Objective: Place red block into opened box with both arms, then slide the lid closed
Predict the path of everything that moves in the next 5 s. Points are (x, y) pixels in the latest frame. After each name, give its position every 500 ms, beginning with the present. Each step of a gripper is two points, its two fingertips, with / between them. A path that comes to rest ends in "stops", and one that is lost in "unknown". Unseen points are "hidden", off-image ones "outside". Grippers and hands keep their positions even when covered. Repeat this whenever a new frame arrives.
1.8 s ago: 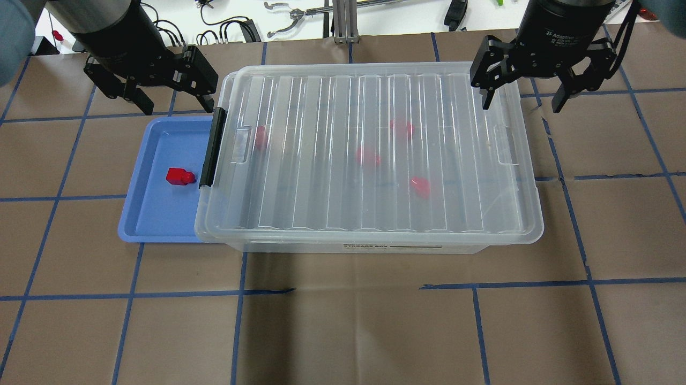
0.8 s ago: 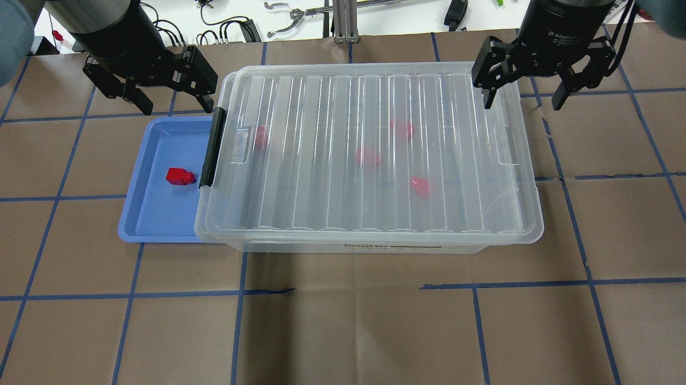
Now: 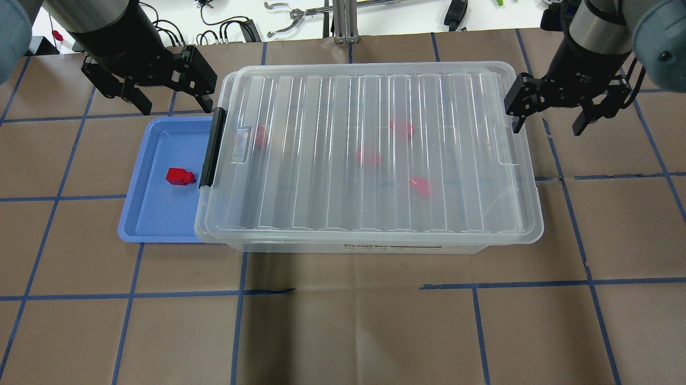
red block: (180, 176) (180, 176) (180, 176) (180, 176) (180, 176) (180, 176) (180, 176) (180, 176) (180, 173) (170, 152) (185, 123)
clear ribbed plastic lid: (372, 152) (372, 152) (372, 152) (372, 152) (379, 152) (400, 151) (418, 151) (439, 151) (461, 152) (477, 153) (485, 152)
robot's left gripper: (152, 111)/(207, 109) (141, 110)/(192, 118) (127, 108)/(160, 133) (132, 115)/(148, 149) (159, 125)/(163, 160) (168, 134)/(165, 168) (174, 151)/(168, 184) (183, 164)/(176, 193) (182, 164)/(176, 185) (171, 150)/(167, 162) (176, 117)/(173, 130)
robot's right gripper: (516, 136)/(570, 138) (509, 152)/(559, 153) (518, 155)/(567, 154) (517, 163)/(565, 162) (526, 165)/(574, 163) (543, 164)/(590, 159) (568, 164)/(615, 158) (589, 166)/(637, 160) (605, 168)/(653, 160) (623, 169)/(672, 163) (634, 167)/(684, 161)

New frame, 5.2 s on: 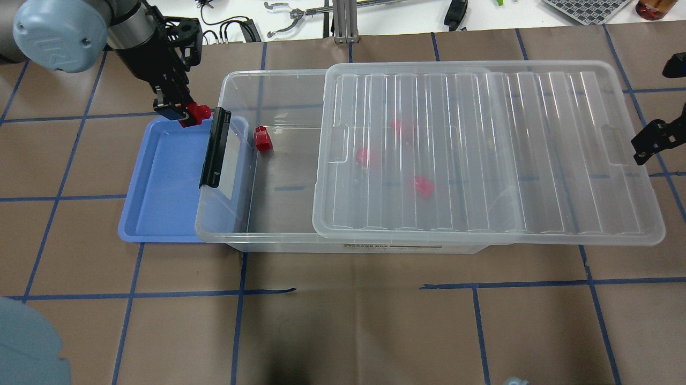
red block: (195, 113) (230, 138) (266, 162) (280, 174) (286, 184) stops
robot's left gripper: (193, 112)/(192, 124) (244, 125)/(244, 138) (267, 157)/(268, 170) (281, 172)/(282, 184) (280, 169)/(282, 190) (268, 147)/(272, 180) (238, 128)/(245, 165) (212, 108)/(220, 149) (188, 97)/(207, 138) (173, 91)/(210, 125) (155, 104)/(208, 119)
robot's right gripper: (639, 160)/outside (642, 121)/outside (573, 95)/(635, 96) (504, 100)/(565, 103) (486, 107)/(547, 109) (483, 108)/(544, 110) (485, 107)/(546, 109) (516, 103)/(576, 102) (585, 102)/(644, 100) (640, 115)/outside (655, 144)/outside

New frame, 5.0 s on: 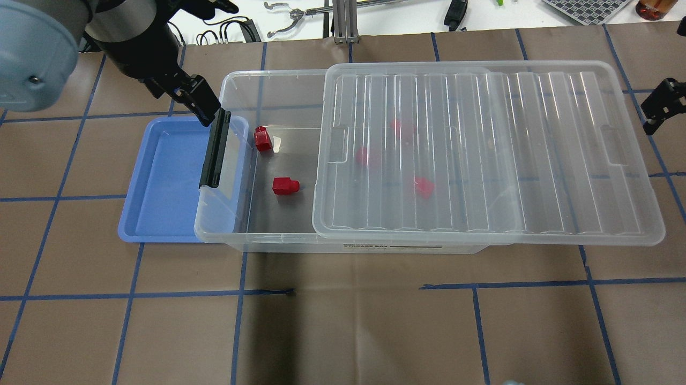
clear ribbed plastic lid: (487, 152) (487, 152) (487, 152) (482, 151) (467, 151) (450, 151) (430, 150) (413, 151) (397, 151) (382, 152) (370, 153)
robot's left gripper: (155, 104)/(208, 119) (147, 116)/(205, 121) (147, 118)/(206, 121) (151, 121)/(208, 123) (148, 122)/(204, 123) stops
robot's right gripper: (655, 144)/outside (657, 160)/outside (653, 163)/outside (644, 169)/outside (627, 169)/(676, 171) (608, 168)/(655, 169) (588, 167)/(635, 167) (568, 165)/(614, 164) (553, 166)/(598, 165) (542, 168)/(587, 169) (535, 170)/(579, 171)

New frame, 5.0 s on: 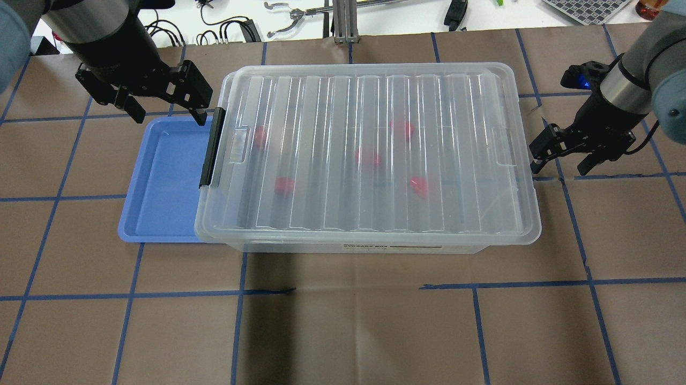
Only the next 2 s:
robot's right gripper: (535, 170)/(579, 171) (542, 154)/(588, 153) (545, 115)/(598, 115) (494, 95)/(552, 99) (483, 96)/(544, 99)

